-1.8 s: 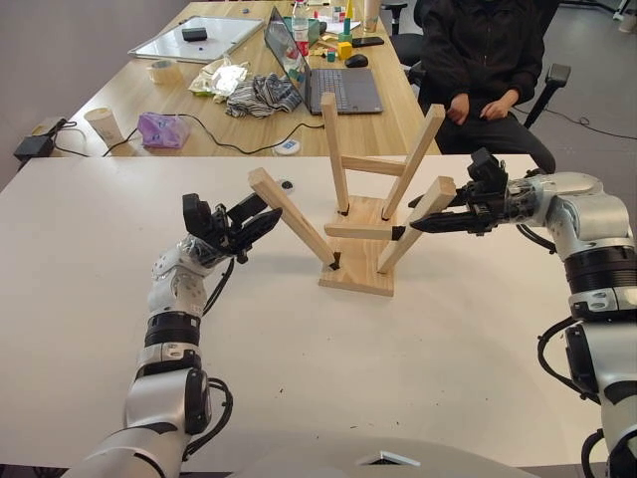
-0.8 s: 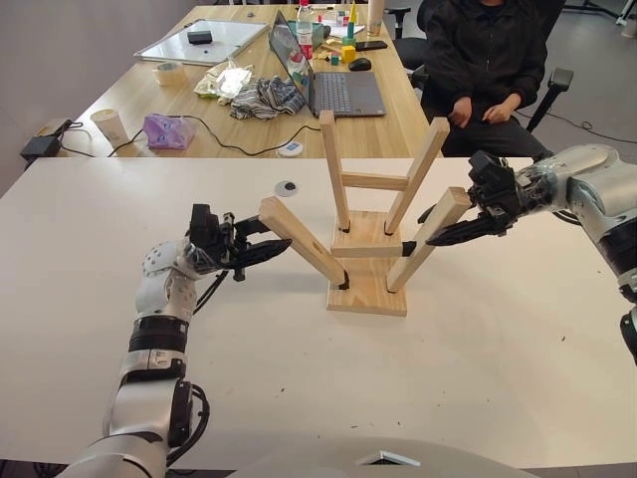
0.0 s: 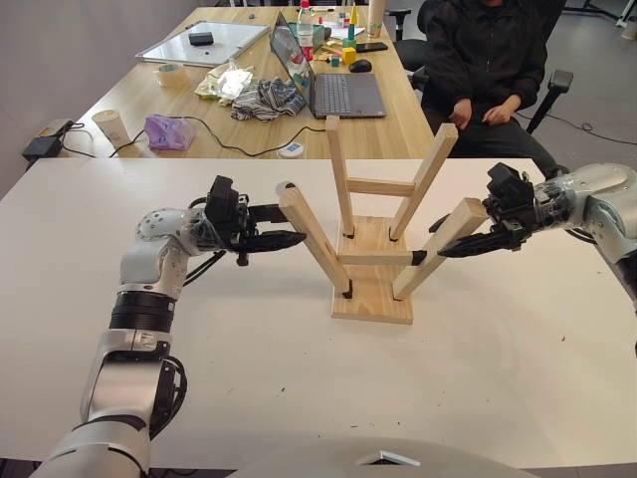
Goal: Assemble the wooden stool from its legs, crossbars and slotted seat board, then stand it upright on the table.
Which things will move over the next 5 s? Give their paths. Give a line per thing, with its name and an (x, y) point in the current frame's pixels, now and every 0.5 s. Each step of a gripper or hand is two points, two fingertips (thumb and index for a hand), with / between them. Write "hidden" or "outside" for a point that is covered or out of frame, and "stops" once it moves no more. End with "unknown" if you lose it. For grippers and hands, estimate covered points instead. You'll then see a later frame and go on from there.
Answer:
wooden stool frame: (390, 227) (394, 228) (399, 228) (407, 229) (411, 230) (406, 229) (391, 230) (391, 232) (385, 235) stops
wooden stool leg: (316, 241) (321, 242) (328, 242) (341, 240) (346, 240) (348, 245) (341, 240) (323, 248) (315, 246) (322, 255) (320, 256)
left gripper: (307, 236)/(298, 212) (315, 241)/(307, 214) (324, 242)/(318, 211) (339, 239)/(335, 209) (344, 241)/(340, 209) (349, 248)/(345, 217) (341, 241)/(337, 210) (318, 254)/(312, 222) (312, 251)/(307, 218) (318, 261)/(311, 229) (317, 261)/(312, 230)
right gripper: (437, 253)/(429, 230) (442, 254)/(434, 231) (448, 257)/(439, 234) (456, 260)/(449, 237) (459, 262)/(453, 239) (450, 260)/(445, 237) (432, 262)/(426, 239) (431, 263)/(424, 240) (429, 266)/(421, 243) stops

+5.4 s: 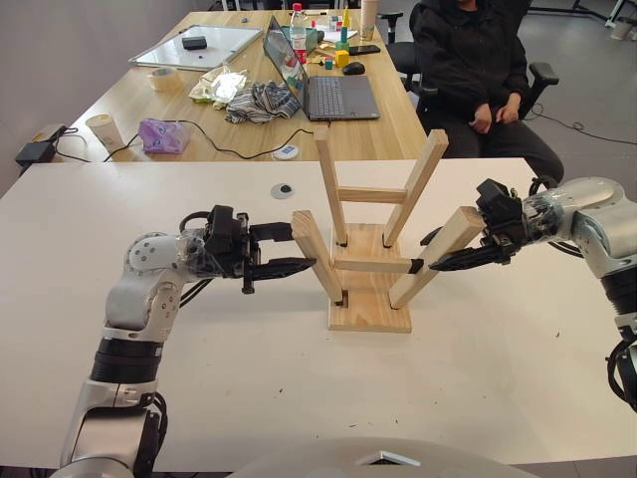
wooden stool leg: (318, 256) (308, 254) (305, 260) (304, 262) (304, 262) (317, 263) (332, 264) (337, 263) (339, 262) (341, 261) (344, 259)
left gripper: (317, 261)/(312, 230) (301, 254)/(291, 228) (296, 263)/(286, 235) (294, 266)/(286, 236) (295, 266)/(287, 235) (313, 268)/(306, 237) (334, 271)/(330, 240) (340, 270)/(335, 239) (341, 268)/(336, 239) (344, 267)/(338, 238) (347, 265)/(341, 236)
hand on the left: (489, 125)/(485, 133) (485, 1)/(491, 0) (484, 1)/(492, 0) (480, 2)/(487, 0) (478, 2)/(486, 0) (481, 5)/(487, 7) (485, 9)/(489, 16) (488, 10)/(493, 18) (492, 10)/(497, 17) (493, 11)/(499, 18) (491, 18)/(496, 26)

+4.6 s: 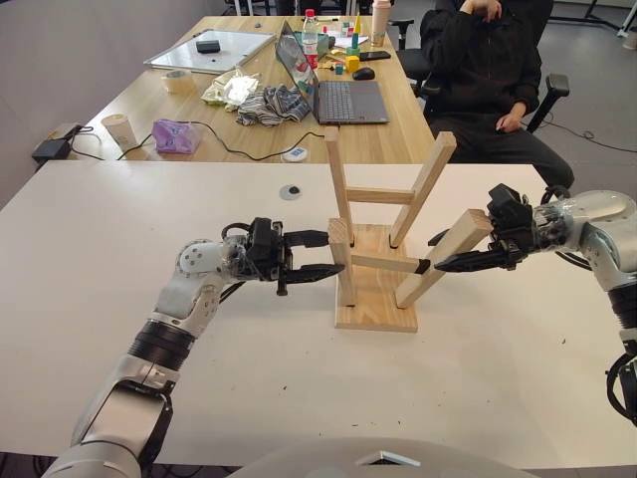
wooden stool frame: (390, 236) (393, 234) (373, 240) (367, 240) (369, 250) (369, 250) (370, 250) (370, 251) (371, 251) stops
wooden stool leg: (342, 261) (344, 259) (321, 271) (309, 269) (310, 284) (310, 284) (310, 284) (310, 284) (310, 284) (315, 282) (319, 287)
left gripper: (345, 267)/(339, 238) (347, 265)/(341, 236) (308, 326)/(305, 301) (268, 185)/(250, 167) (262, 167)/(243, 151) (270, 169)/(251, 153) (274, 169)/(254, 152) (274, 166)/(252, 149) (275, 163)/(250, 147) (283, 162)/(257, 145) (310, 274)/(307, 235)
right gripper: (434, 267)/(428, 244) (434, 263)/(429, 241) (414, 270)/(409, 247) (406, 256)/(403, 235) (421, 279)/(412, 248) (405, 224)/(397, 208) (387, 220)/(381, 207) (369, 249)/(364, 231) (351, 279)/(347, 255) (352, 286)/(348, 265) (355, 289)/(353, 272)
hand on the left: (492, 12)/(498, 19) (491, 19)/(496, 28) (473, 18)/(479, 26) (482, 7)/(488, 15) (483, 7)/(490, 15) (483, 7)/(490, 15) (484, 7)/(491, 15) (484, 8)/(491, 15) (485, 8)/(492, 16) (485, 8)/(492, 17) (483, 13)/(490, 22)
hand on the right: (500, 119)/(497, 128) (501, 121)/(497, 129) (487, 116)/(483, 125) (494, 110)/(490, 118) (494, 110)/(491, 118) (495, 109)/(491, 118) (495, 109)/(491, 118) (495, 109)/(491, 118) (495, 109)/(491, 118) (495, 111)/(491, 120) (495, 115)/(491, 124)

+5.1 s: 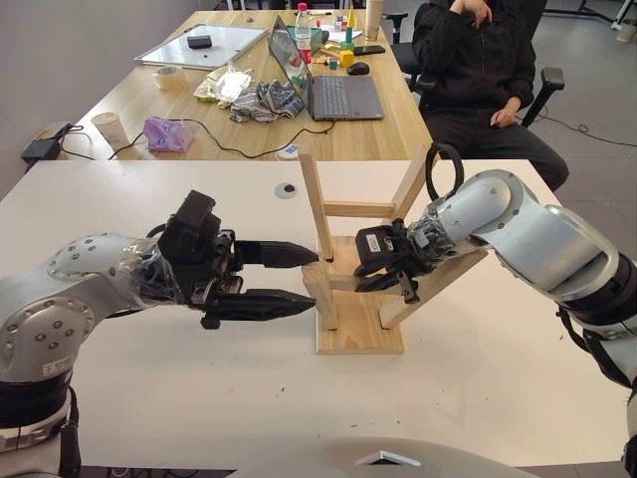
wooden stool frame: (374, 255) (373, 257) (370, 259) (361, 266) (359, 268) (367, 265) (374, 262) (378, 269) (366, 279) stops
wooden stool leg: (320, 289) (322, 294) (318, 299) (300, 308) (299, 309) (314, 303) (329, 297) (320, 304) (296, 318) stops
left gripper: (317, 302)/(320, 258) (321, 291)/(319, 249) (331, 315)/(328, 274) (306, 320)/(303, 283) (303, 319)/(301, 282) (322, 310)/(319, 275) (342, 301)/(336, 268) (329, 307)/(325, 273) (300, 327)/(301, 289) (210, 333)/(213, 291) (212, 310)/(211, 301)
right gripper: (355, 290)/(354, 274) (355, 292)/(354, 276) (355, 296)/(353, 281) (350, 305)/(348, 291) (348, 312)/(345, 298) (356, 310)/(354, 295) (364, 308)/(363, 293) (348, 173)/(350, 152) (378, 179)/(383, 169) (435, 214)/(435, 210) (476, 285)/(477, 281)
hand on the left: (483, 14)/(490, 23) (483, 13)/(490, 22) (481, 13)/(488, 22) (476, 15)/(482, 24) (476, 18)/(482, 28) (481, 19)/(487, 29) (487, 20)/(493, 30) (485, 27)/(488, 40) (488, 28)/(491, 40) (487, 31)/(490, 43) (485, 35)/(488, 46)

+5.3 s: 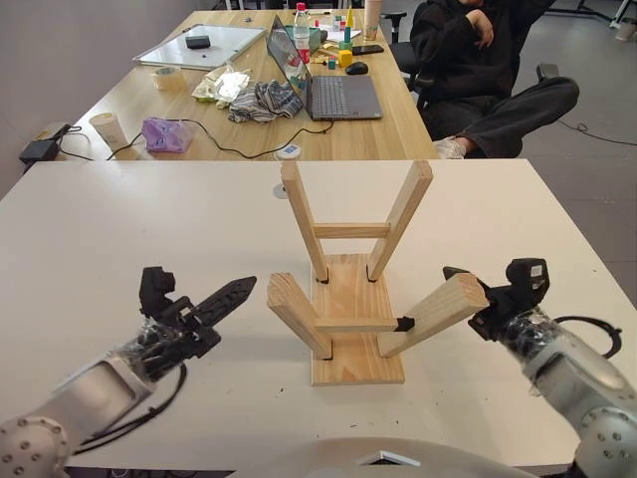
wooden stool frame: (369, 278) (367, 278) (352, 279) (353, 281) (353, 284) (352, 284) (348, 283) (346, 283) (350, 253) (351, 237) (350, 231)
wooden stool leg: (300, 315) (301, 314) (278, 303) (280, 313) (277, 324) (275, 320) (273, 322) (273, 323) (278, 273) (279, 248) (279, 240)
left gripper: (256, 280)/(252, 277) (146, 290)/(142, 283) (242, 197)/(237, 190) (192, 70)/(184, 69) (295, 320)/(292, 314) (264, 198)/(260, 194) (274, 209)/(271, 205) (278, 279)/(275, 274) (308, 257)/(305, 253) (322, 265)/(319, 260) (325, 292)/(322, 287)
right gripper: (444, 272)/(445, 267) (552, 271)/(555, 266) (412, 224)/(415, 219) (456, 73)/(464, 68) (391, 293)/(393, 287) (469, 96)/(473, 87) (413, 195)/(419, 180) (416, 287)/(418, 274) (401, 263)/(402, 254) (411, 244)/(411, 237) (436, 227)/(438, 222)

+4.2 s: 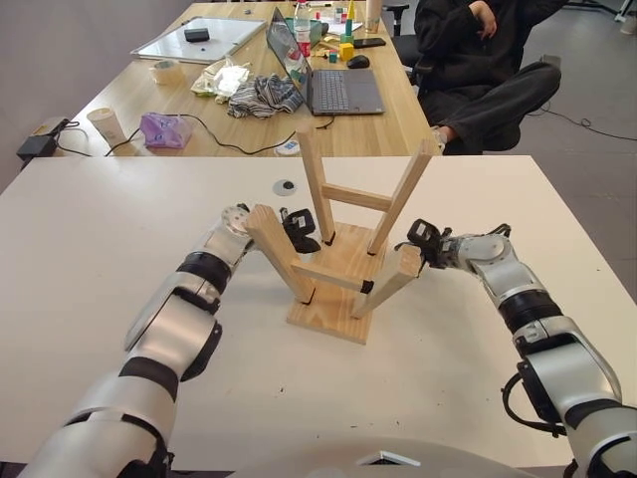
wooden stool frame: (351, 241) (351, 235) (350, 229) (355, 224) (370, 220) (384, 217) (386, 214) (360, 230) (335, 246) (343, 264) (344, 262)
wooden stool leg: (280, 253) (279, 245) (279, 237) (286, 230) (303, 224) (320, 218) (322, 214) (290, 229) (258, 244) (275, 280) (276, 277)
left gripper: (320, 249)/(317, 244) (324, 276)/(321, 271) (327, 303)/(324, 298) (336, 316)/(333, 312) (354, 309)/(351, 305) (372, 302)/(370, 298) (350, 288)/(348, 285) (319, 276)/(317, 272) (288, 264)/(285, 260) (304, 274)/(301, 270) (274, 241)/(271, 235)
right gripper: (395, 254)/(395, 246) (421, 237)/(422, 231) (446, 220)/(449, 216) (463, 207)/(466, 204) (466, 198)/(469, 195) (469, 189)/(473, 186) (476, 184)/(480, 181) (433, 205)/(436, 202) (390, 226)/(392, 223) (397, 232)/(398, 229) (408, 207)/(414, 199)
hand on the left: (488, 26)/(492, 37) (488, 31)/(491, 42) (488, 36)/(490, 47) (477, 42)/(478, 53) (449, 50)/(447, 60) (420, 57)/(416, 67) (396, 62)/(391, 72) (397, 62)/(392, 72) (398, 63)/(393, 73) (402, 62)/(396, 71) (462, 111)/(458, 120)

